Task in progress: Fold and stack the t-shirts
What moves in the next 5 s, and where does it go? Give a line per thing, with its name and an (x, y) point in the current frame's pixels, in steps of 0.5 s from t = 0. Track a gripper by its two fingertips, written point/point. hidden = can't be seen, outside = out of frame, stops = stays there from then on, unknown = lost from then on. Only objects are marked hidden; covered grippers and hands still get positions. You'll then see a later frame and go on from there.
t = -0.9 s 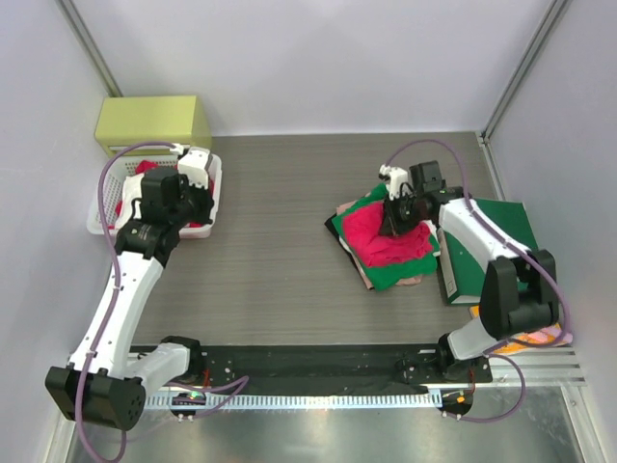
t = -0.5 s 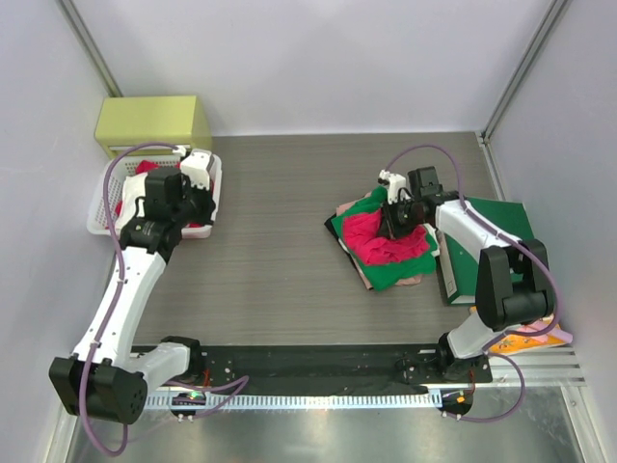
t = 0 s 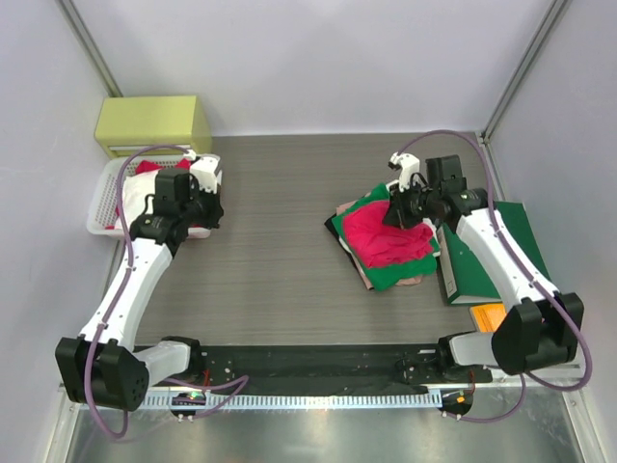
stack of folded t-shirts: (383, 238) (383, 238) (383, 238) (383, 238) (382, 238) (382, 237) (377, 224) (379, 195) (388, 172) (410, 161) (458, 158)
robot's left gripper: (223, 211)/(223, 211) (202, 206)/(235, 211) (200, 205)/(233, 211) (200, 205)/(233, 211) (201, 206)/(233, 212) (201, 206)/(234, 213) (200, 206)/(233, 213) (201, 208)/(234, 214) stops
robot's right gripper: (383, 221)/(383, 221) (378, 242)/(402, 224) (369, 246)/(391, 233) (369, 245)/(392, 231) (370, 232)/(393, 216) (366, 246)/(389, 233) (357, 223)/(382, 212) (358, 189)/(382, 182) (368, 160)/(392, 156) (393, 149)/(418, 149) (446, 146)/(472, 149)

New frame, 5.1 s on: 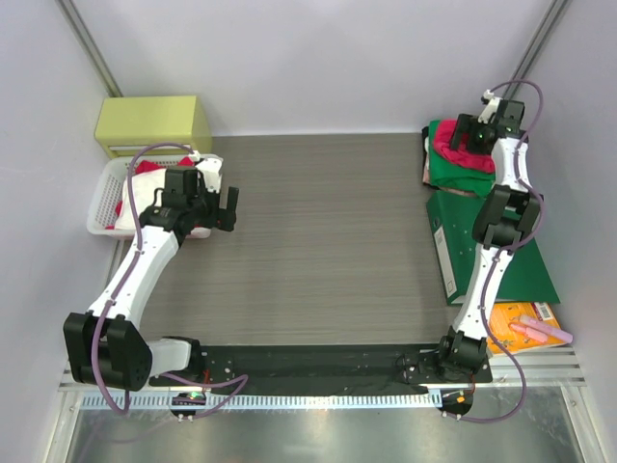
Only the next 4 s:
robot's left gripper: (203, 212)/(235, 218) (204, 213)/(236, 219) (204, 212)/(236, 218) (204, 212)/(235, 219) (203, 211)/(235, 217) (140, 186)/(183, 184) (114, 198)/(155, 192) (108, 228)/(148, 216) (72, 242)/(107, 216)
robot's right gripper: (450, 146)/(476, 150) (457, 149)/(484, 152) (448, 151)/(475, 151) (444, 151)/(472, 150) (446, 118)/(479, 118) (473, 161)/(521, 157) (464, 175)/(506, 176) (458, 198)/(496, 206) (486, 199)/(531, 210)

